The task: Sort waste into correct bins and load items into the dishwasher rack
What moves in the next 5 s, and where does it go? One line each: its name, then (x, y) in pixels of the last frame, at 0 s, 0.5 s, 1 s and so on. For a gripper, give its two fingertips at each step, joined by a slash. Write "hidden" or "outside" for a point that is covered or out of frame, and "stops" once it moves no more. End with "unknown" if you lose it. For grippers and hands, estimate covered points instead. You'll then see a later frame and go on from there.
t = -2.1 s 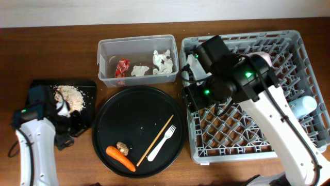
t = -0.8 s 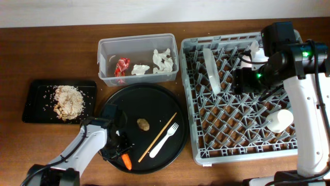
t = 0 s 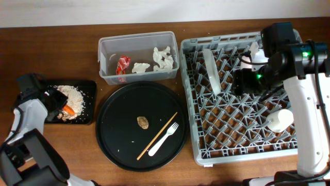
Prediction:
brown food lump: (143, 122) (143, 122) (144, 123) (143, 126) (109, 118) (66, 105) hidden hidden hidden hidden hidden
white plastic fork: (164, 139) (164, 139) (164, 139) (165, 140) (166, 141) (166, 141) (166, 141) (166, 141) (168, 143) (169, 144) (171, 144)
robot's left gripper: (60, 106)/(63, 101) (55, 107)/(65, 93) (138, 118)/(154, 114) (141, 124)/(146, 122) (109, 108)/(113, 106) (61, 104)/(65, 100) (57, 135)/(78, 115) stops
robot's right gripper: (232, 90)/(255, 91) (232, 91)/(255, 92) (232, 91)/(255, 92) (232, 91)/(255, 92) (233, 92)/(256, 93) (234, 92)/(257, 93) (199, 94)/(226, 93) (159, 137)/(180, 145) (165, 140)/(177, 144) (169, 140)/(173, 141) (172, 140)/(173, 140)

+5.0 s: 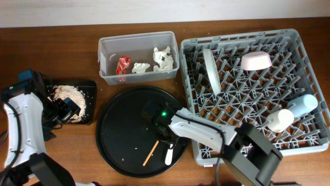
white plastic fork: (171, 144) (201, 120) (204, 133) stops
wooden chopstick: (159, 139) (159, 139) (159, 139) (159, 139) (159, 139) (158, 138) (182, 125) (205, 114) (198, 119) stops
robot's left gripper: (57, 135)/(78, 115) (57, 135)/(78, 115) (57, 135)/(78, 115) (57, 135)/(78, 115) (57, 135)/(78, 115) (57, 135)/(78, 115) (57, 135)/(78, 115) (57, 135)/(78, 115) (57, 135)/(78, 115) (96, 120)/(122, 119) (72, 126)/(105, 126)
robot's right gripper: (172, 140)/(173, 140) (209, 104)/(209, 104) (199, 113)/(205, 112) (159, 121)/(173, 122) (157, 133)/(168, 137) (158, 134)/(161, 135) (164, 127)/(164, 127) (202, 108)/(203, 108) (194, 110)/(207, 107) (230, 97)/(256, 98) (244, 118)/(275, 120)

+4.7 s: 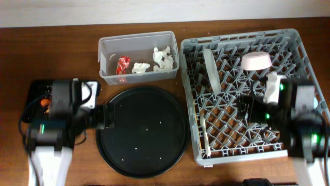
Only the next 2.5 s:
robot's left gripper: (87, 111)/(115, 111) (73, 128)/(105, 128) (73, 130)/(106, 129) (73, 130)/(106, 129) (73, 130)/(106, 129) (84, 115)/(112, 115)
robot's right gripper: (238, 100)/(266, 102) (244, 118)/(275, 120) (238, 114)/(266, 112) (232, 113)/(260, 111) stops

